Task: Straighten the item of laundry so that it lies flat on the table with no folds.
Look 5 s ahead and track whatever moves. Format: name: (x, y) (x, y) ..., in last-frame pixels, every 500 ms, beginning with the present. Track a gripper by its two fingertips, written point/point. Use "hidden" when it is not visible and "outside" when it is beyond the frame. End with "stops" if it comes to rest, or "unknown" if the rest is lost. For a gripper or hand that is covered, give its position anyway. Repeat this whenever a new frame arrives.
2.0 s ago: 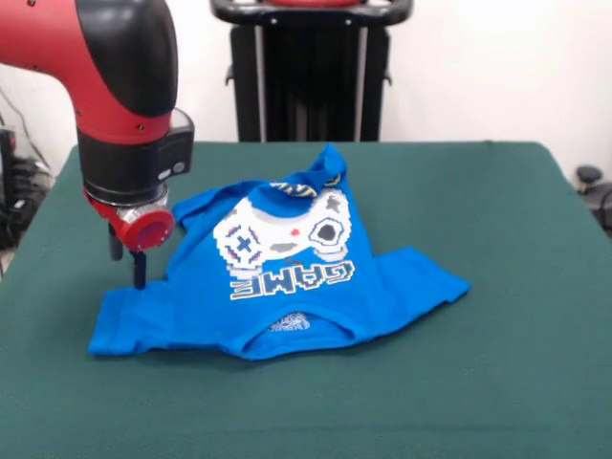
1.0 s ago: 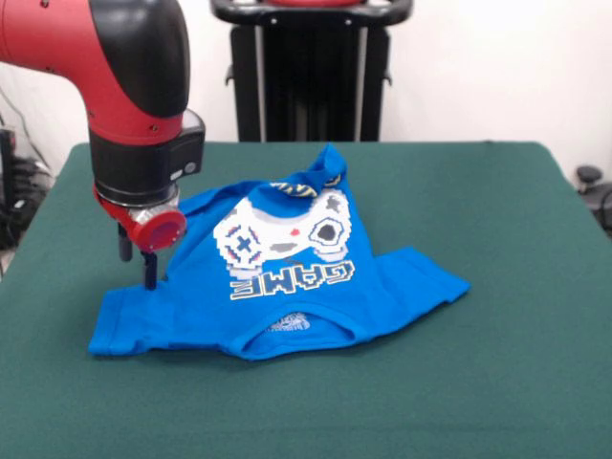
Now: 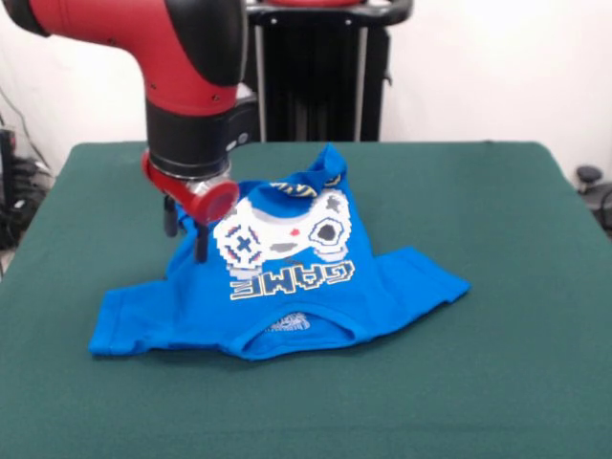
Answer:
gripper: (196, 259)/(176, 239) (215, 243)/(195, 224) (214, 234)/(195, 215) (215, 234)/(196, 215) (207, 230)/(189, 212) (201, 224)/(183, 207) (210, 238)/(192, 221) (209, 238)/(190, 221) (207, 238)/(189, 221) stops

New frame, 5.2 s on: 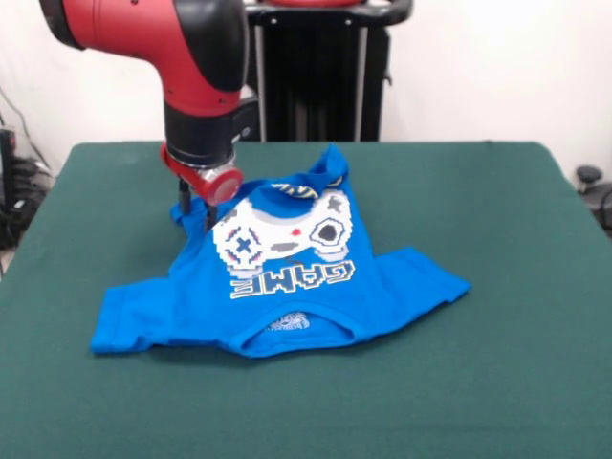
gripper: (204, 235)/(188, 217) (202, 225)/(186, 207) (202, 226)/(186, 208) (204, 225)/(188, 209) (201, 217)/(185, 201) (197, 207)/(181, 191) (230, 204)/(211, 189) (265, 207)/(244, 192) (262, 201)/(242, 186) (258, 187)/(240, 171) (264, 184)/(247, 168)

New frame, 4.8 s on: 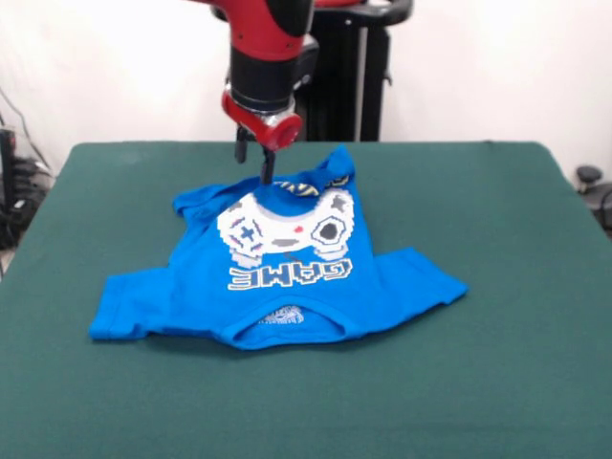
blue printed t-shirt: (274, 266) (274, 266) (274, 266) (274, 267) (274, 267) (274, 266) (273, 263) (273, 253) stops
gripper: (260, 183)/(243, 167) (270, 186)/(253, 170) (273, 199)/(256, 184) (264, 199)/(264, 199) (269, 200)/(269, 200) (262, 192)/(262, 192) (244, 182)/(244, 182) (241, 177)/(241, 177) (240, 176)/(240, 176) (240, 175)/(240, 175) (240, 177)/(226, 161)

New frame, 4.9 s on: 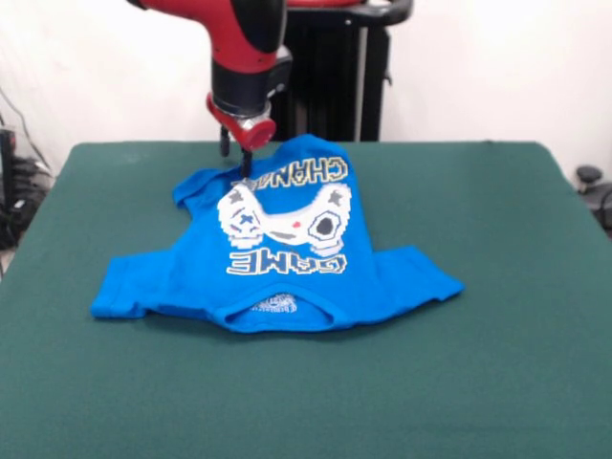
gripper: (240, 177)/(226, 161) (240, 177)/(226, 161) (238, 164)/(224, 147) (229, 147)/(215, 130) (228, 153)/(214, 137) (235, 166)/(220, 151) (238, 189)/(223, 174) (236, 193)/(220, 178) (219, 183)/(203, 167) (191, 167)/(177, 150) (190, 174)/(175, 158)

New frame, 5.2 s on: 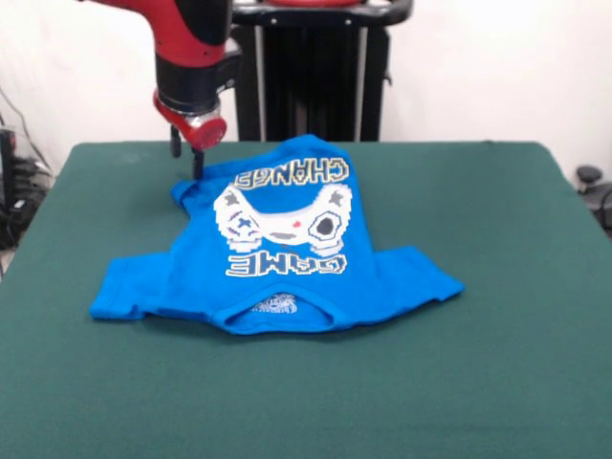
gripper: (194, 178)/(179, 162) (197, 181)/(182, 164) (196, 184)/(179, 167) (192, 182)/(174, 164) (196, 194)/(178, 176) (195, 195)/(177, 177) (195, 195)/(177, 177) (183, 189)/(175, 181) (168, 183)/(168, 183) stops

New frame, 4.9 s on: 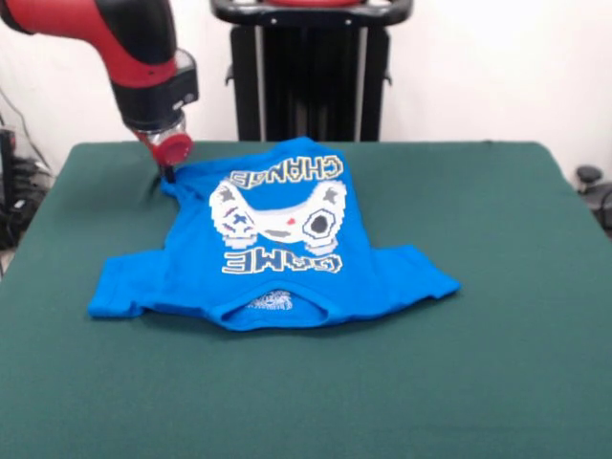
blue printed t-shirt: (266, 245) (266, 245) (256, 242) (233, 235) (212, 227) stops
gripper: (167, 185)/(167, 185) (168, 185)/(168, 185) (166, 184)/(166, 184) (119, 171)/(119, 171) (99, 162)/(99, 162) (104, 169)/(93, 156) (92, 163)/(81, 150) (73, 155)/(61, 142) (97, 167)/(82, 155) (137, 199)/(117, 187) (150, 258)/(129, 245)

